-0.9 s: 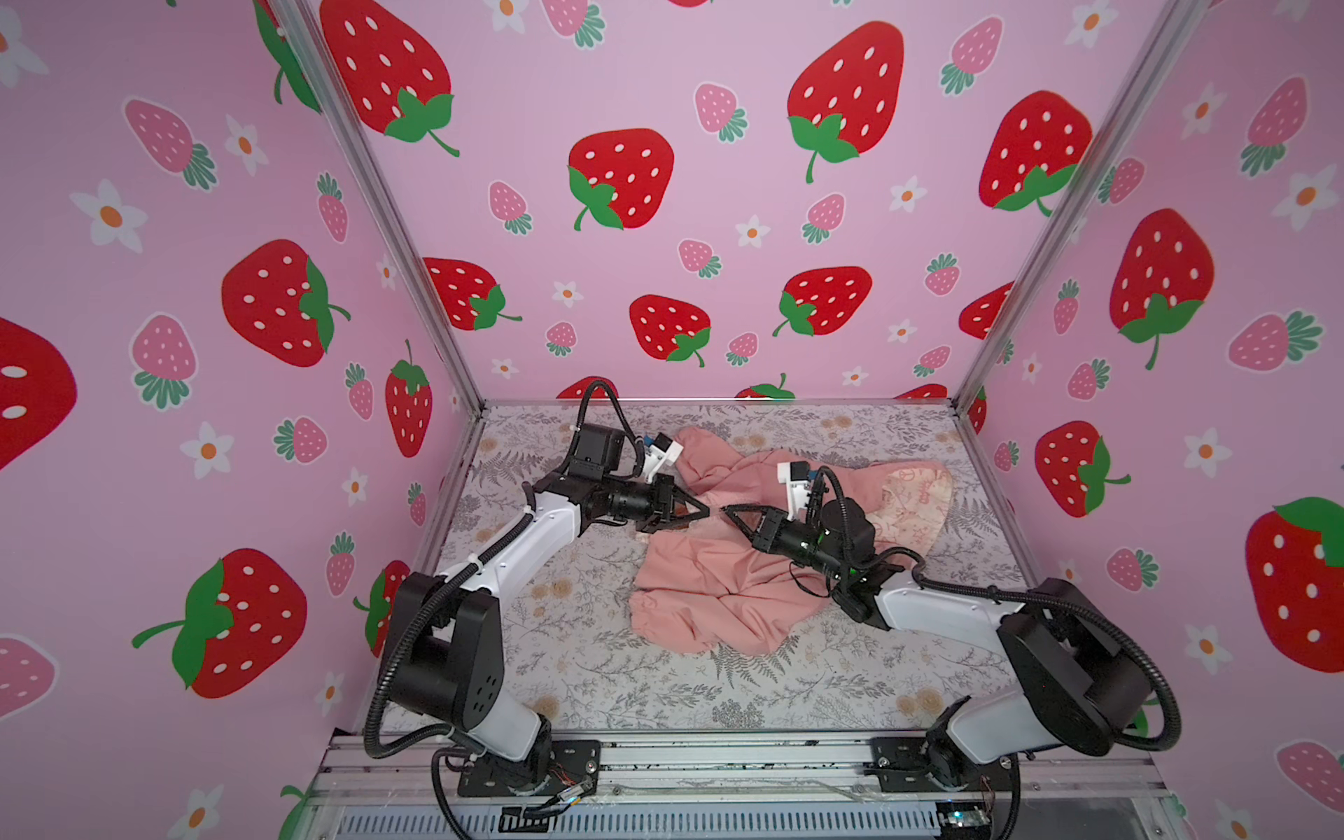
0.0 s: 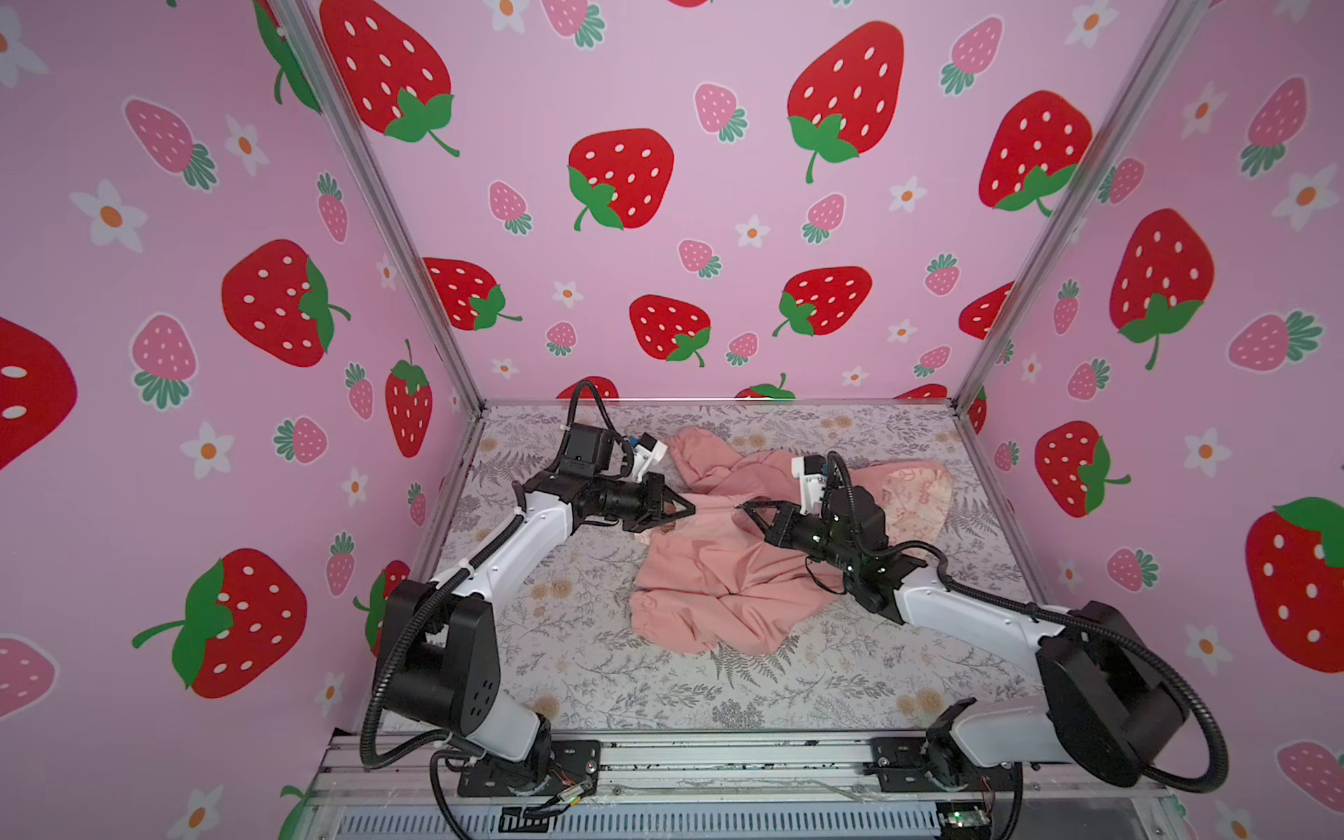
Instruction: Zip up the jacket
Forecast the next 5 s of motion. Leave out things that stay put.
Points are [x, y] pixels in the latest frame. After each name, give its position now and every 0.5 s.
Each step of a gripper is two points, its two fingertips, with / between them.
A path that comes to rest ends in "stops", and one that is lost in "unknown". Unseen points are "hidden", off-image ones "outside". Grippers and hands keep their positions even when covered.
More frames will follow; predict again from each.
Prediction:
pink jacket: [764, 538] [764, 538] [764, 538] [762, 538] [758, 537] [749, 536] [739, 532] [730, 524] [722, 495] [726, 422] [739, 477]
robot's left gripper: [691, 508]/[692, 508] [675, 497]/[675, 497] [667, 496]/[667, 496] [661, 494]/[661, 494] [648, 489]/[649, 489] [632, 481]/[632, 481] [620, 468]/[620, 468] [605, 459]/[606, 459] [595, 436]/[596, 436] [579, 323]/[579, 323] [597, 525]/[598, 525]
robot's right gripper: [749, 505]/[749, 505] [755, 501]/[755, 501] [767, 501]/[767, 501] [780, 499]/[781, 499] [802, 494]/[802, 494] [819, 492]/[819, 492] [844, 485]/[844, 485] [869, 483]/[869, 483] [878, 471]/[878, 471] [913, 338]/[913, 338] [875, 529]/[881, 532]

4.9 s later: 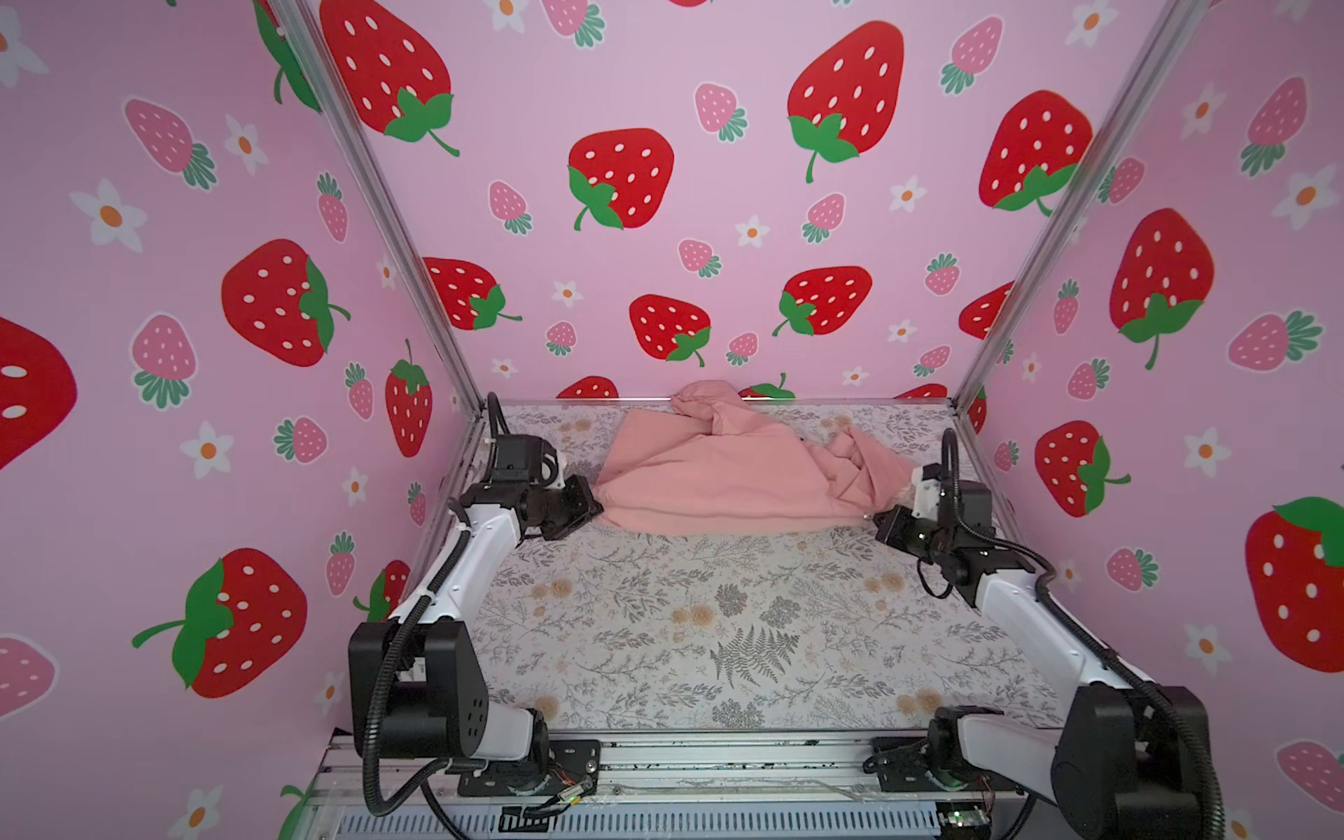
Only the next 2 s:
robot's left gripper: [598, 504]/[599, 504] [540, 490]/[582, 466] [500, 478]/[552, 465] [517, 531]/[566, 519] [523, 516]/[571, 507]
robot's right gripper: [878, 514]/[878, 514] [905, 469]/[948, 491] [949, 482]/[1006, 503] [912, 513]/[965, 530] [902, 502]/[955, 515]

